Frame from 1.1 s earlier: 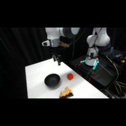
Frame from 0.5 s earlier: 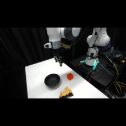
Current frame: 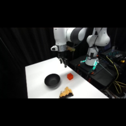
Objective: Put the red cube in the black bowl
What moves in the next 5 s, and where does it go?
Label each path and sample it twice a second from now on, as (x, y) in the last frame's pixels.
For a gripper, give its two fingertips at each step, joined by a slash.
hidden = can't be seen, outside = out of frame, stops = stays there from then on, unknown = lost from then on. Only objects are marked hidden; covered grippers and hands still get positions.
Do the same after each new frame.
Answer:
red cube: (70, 77) (70, 77) (70, 77) (70, 77) (69, 76) (69, 76) (68, 75) (65, 69) (61, 67) (56, 70) (52, 74)
robot gripper: (61, 63)/(66, 67) (64, 67)/(69, 71) (66, 70)/(71, 74) (67, 72)/(72, 76) (68, 74)/(71, 77) (68, 75)/(71, 77) (67, 74)/(70, 76) (64, 68)/(67, 70) (60, 66)/(63, 69) (55, 69)/(57, 72) (51, 72)/(53, 74)

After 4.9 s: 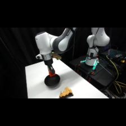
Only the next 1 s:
red cube: (52, 73) (52, 77) (52, 81)

